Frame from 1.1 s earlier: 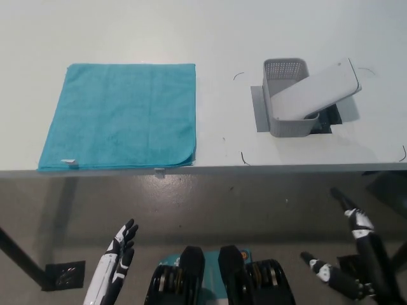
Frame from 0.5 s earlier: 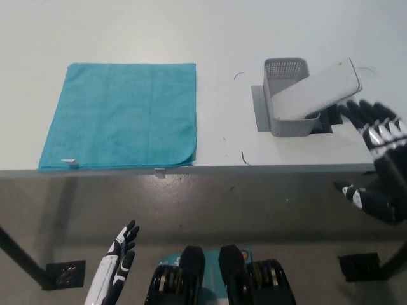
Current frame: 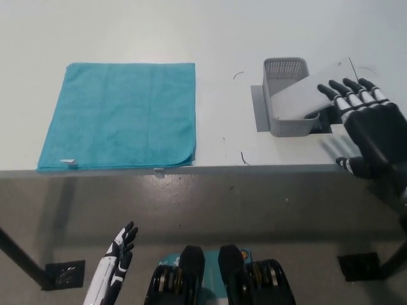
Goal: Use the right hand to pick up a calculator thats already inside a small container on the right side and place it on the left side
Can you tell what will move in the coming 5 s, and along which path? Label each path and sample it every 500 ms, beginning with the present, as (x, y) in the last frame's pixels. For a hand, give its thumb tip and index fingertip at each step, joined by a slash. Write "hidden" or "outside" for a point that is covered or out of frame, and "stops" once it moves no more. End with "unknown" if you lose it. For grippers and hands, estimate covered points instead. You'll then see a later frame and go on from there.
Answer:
white calculator: (315, 91) (315, 91) (315, 91) (315, 91) (315, 91) (317, 92) (315, 91) (313, 65) (316, 11) (268, 13) (177, 32)
left robot hand: (130, 252)/(132, 222) (124, 254)/(126, 223) (123, 255)/(125, 225) (123, 258)/(125, 227) stops
right robot hand: (337, 160)/(319, 87) (339, 155)/(313, 92) (338, 150)/(312, 91) (331, 130)/(307, 81) (323, 114)/(307, 74) (321, 105)/(314, 75) (321, 105)/(312, 75) (329, 78)/(321, 53) (319, 26)/(328, 6) (271, 26)/(279, 6) (191, 46)/(193, 16)

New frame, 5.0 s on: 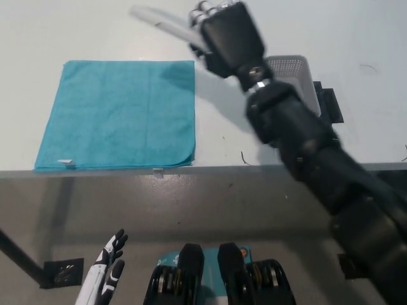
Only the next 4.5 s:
white calculator: (177, 32) (126, 46) (148, 72) (162, 101) (163, 108) (178, 105) (184, 105) stops
left robot hand: (122, 261)/(123, 229) (125, 262)/(125, 230) (136, 261)/(137, 227) (138, 259)/(139, 225) (139, 257)/(141, 223) (141, 257)/(143, 222) (143, 255)/(145, 220) (144, 257)/(145, 223) (143, 261)/(144, 229) (142, 270)/(143, 240)
right robot hand: (191, 46)/(193, 16) (136, 60)/(138, 28) (150, 81)/(156, 50) (161, 112)/(169, 84) (153, 126)/(166, 83) (126, 76)/(149, 20) (118, 0)/(156, 0) (140, 1)/(191, 0) (249, 116)/(287, 56) (282, 186)/(335, 127)

